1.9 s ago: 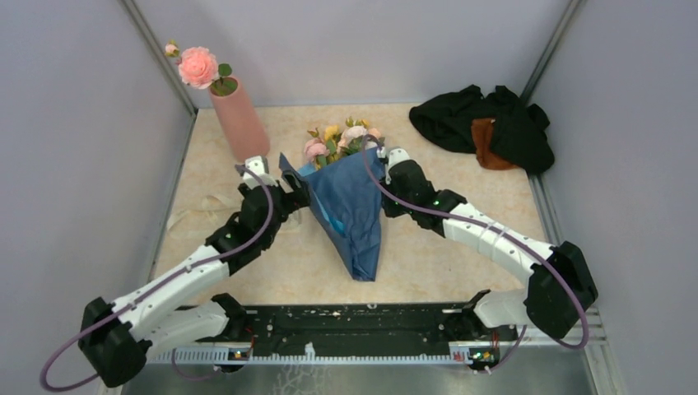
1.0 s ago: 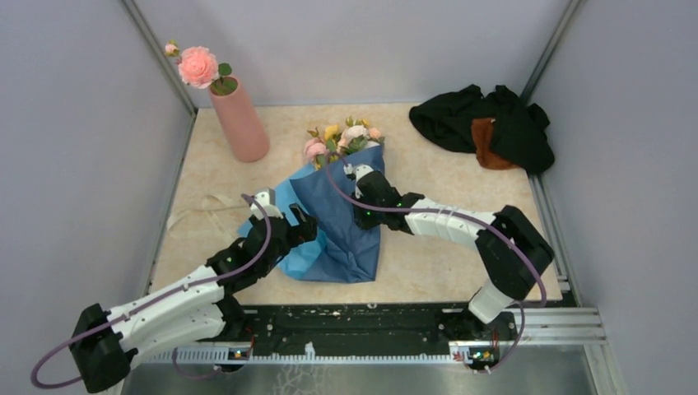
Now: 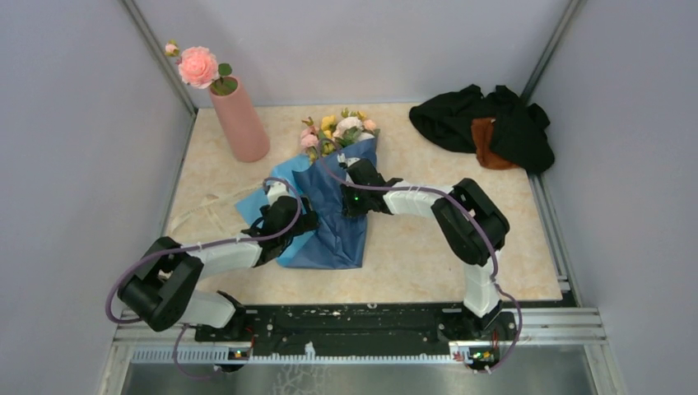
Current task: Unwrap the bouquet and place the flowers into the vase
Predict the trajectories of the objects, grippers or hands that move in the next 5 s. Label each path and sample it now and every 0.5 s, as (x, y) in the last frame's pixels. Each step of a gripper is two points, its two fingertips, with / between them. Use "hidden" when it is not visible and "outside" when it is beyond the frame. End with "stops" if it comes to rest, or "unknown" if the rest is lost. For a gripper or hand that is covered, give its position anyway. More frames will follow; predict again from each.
blue wrapping paper: (320, 210) (317, 199) (317, 198) (317, 197) (317, 197) (317, 198) (319, 198) (338, 198) (345, 201) (349, 204) (349, 205)
robot's left gripper: (290, 222)/(316, 215) (292, 209)/(318, 202) (288, 200)/(313, 192) (254, 197)/(281, 184) (242, 214)/(268, 199) (243, 214)/(270, 199) (256, 214)/(283, 201) (265, 216)/(290, 205) (272, 216)/(296, 205) stops
robot's right gripper: (343, 214)/(345, 213) (342, 202)/(343, 201) (337, 199)/(341, 198) (299, 193)/(311, 186) (299, 199)/(301, 198) (310, 194)/(311, 194) (353, 188)/(354, 188) (396, 212)/(397, 212) (425, 230)/(426, 230) (434, 242)/(435, 242) (406, 225)/(412, 225)

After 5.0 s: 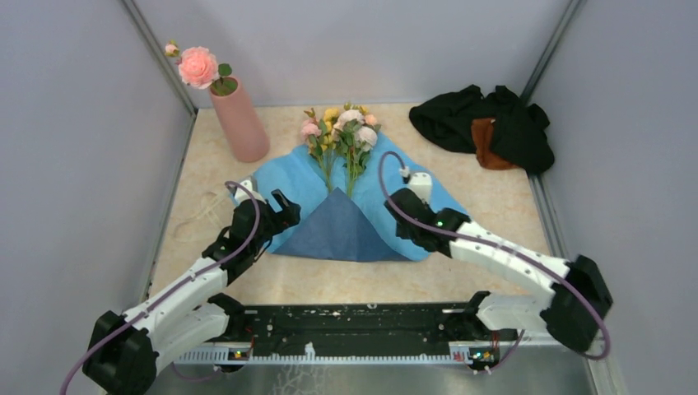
blue wrapping paper: (349, 205) (349, 205) (349, 205) (348, 212) (347, 220) stops
robot's right gripper: (401, 223)/(408, 223) (353, 180)/(360, 178) (335, 199)/(344, 195) (329, 258)/(355, 243) (329, 284)/(357, 269) (328, 289)/(356, 274) (339, 229)/(362, 221) (331, 175)/(336, 174) (322, 177)/(328, 175) (327, 181)/(328, 181) (325, 168)/(326, 168)

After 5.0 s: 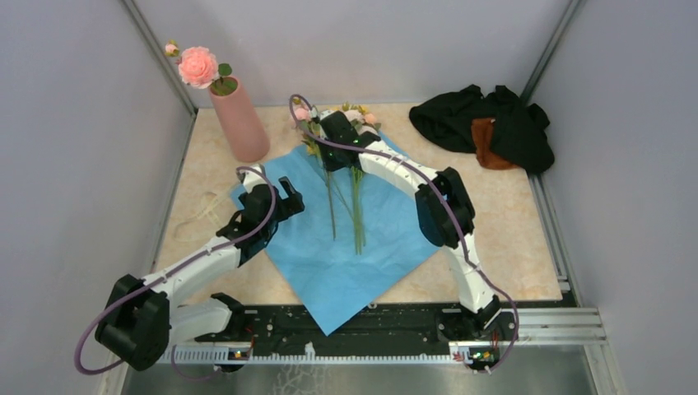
pink rose stem: (317, 147) (311, 127) (294, 61) (291, 23) (295, 49) (297, 51) (295, 55) (293, 58) (295, 60) (285, 45) (260, 18)
robot's left gripper: (273, 205)/(299, 195) (286, 197)/(311, 189) (286, 200)/(310, 193) (281, 207)/(306, 200) (280, 188)/(307, 182) (294, 128)/(323, 133) (289, 106)/(315, 116) (270, 67)/(302, 77) (296, 89)/(303, 92) (298, 87)/(298, 87) (267, 41)/(267, 41)
robot's right gripper: (325, 167)/(326, 167) (327, 156)/(327, 156) (303, 107)/(303, 106) (284, 50)/(284, 50) (288, 87)/(289, 86) (291, 90)/(291, 89) (293, 97)/(293, 96) (294, 109)/(294, 108) (294, 109)/(294, 109) (292, 120)/(299, 103) (314, 137)/(321, 119)

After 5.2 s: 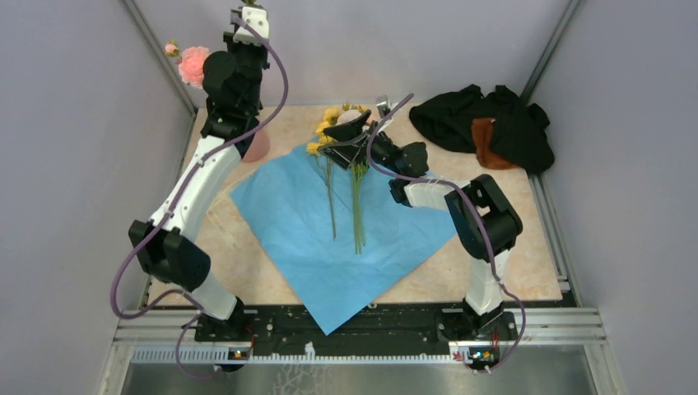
pink rose stem: (249, 5) (249, 9) (249, 12) (247, 25) (230, 46) (212, 50) stops
robot's left gripper: (250, 24)/(250, 24) (240, 0)/(240, 0) outside (241, 47)/(241, 47) (232, 68)/(232, 68) (210, 66)/(243, 67) (202, 35)/(239, 37) (212, 17)/(250, 24) (291, 84)/(319, 90) (307, 153)/(333, 151) (326, 192)/(349, 190)
robot's right gripper: (318, 147)/(323, 130) (319, 153)/(324, 140) (318, 158)/(323, 146) (318, 158)/(322, 147) (318, 163)/(322, 154) (318, 164)/(322, 155) (318, 165)/(322, 157) (316, 163)/(325, 154) (332, 155)/(354, 147) (359, 149)/(388, 143) (364, 157)/(393, 152)

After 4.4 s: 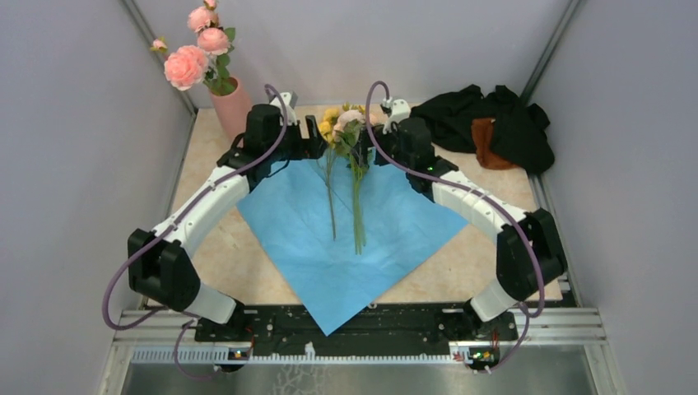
yellow flower stem: (329, 159) (330, 157) (331, 156) (331, 154) (331, 152) (330, 152) (331, 151) (335, 124) (322, 67) (280, 31) (238, 16)
pale pink-white flower stem: (357, 161) (357, 161) (357, 161) (357, 160) (358, 159) (358, 158) (359, 157) (371, 160) (390, 165) stops
robot's left gripper: (302, 144)/(327, 144) (324, 189)/(349, 188) (329, 187)/(349, 185) (327, 180)/(347, 178) (325, 174)/(343, 171) (321, 173)/(341, 169) (324, 174)/(336, 172) (331, 167)/(331, 167) (312, 101)/(312, 101) (282, 68)/(282, 68) (234, 39)/(234, 39)
robot's right gripper: (351, 150)/(379, 143) (363, 155)/(393, 150) (368, 158)/(398, 152) (370, 163)/(400, 157) (370, 165)/(399, 159) stops

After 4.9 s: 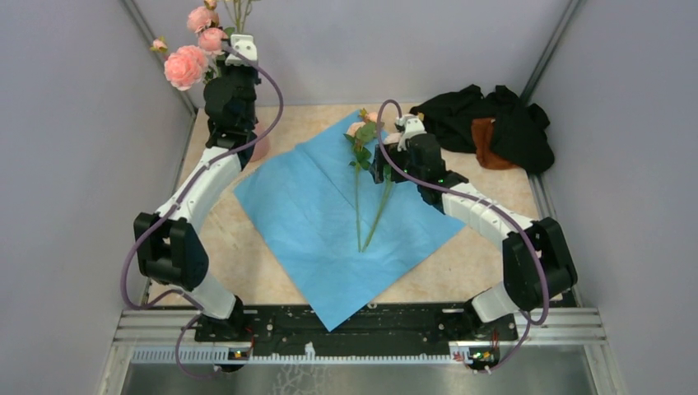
yellow flower stem: (240, 16) (231, 14) (222, 12) (223, 23) (239, 42) (246, 50) (246, 54) stops
robot's left gripper: (241, 42)/(241, 42) (223, 23)/(223, 23) (207, 10)/(207, 10) (225, 53)/(225, 53) (225, 75)/(236, 74) (222, 67)/(246, 66) (283, 112)/(306, 113) (336, 159)/(352, 160) (353, 181)/(366, 182) (362, 183)/(371, 183) (366, 185)/(368, 185)

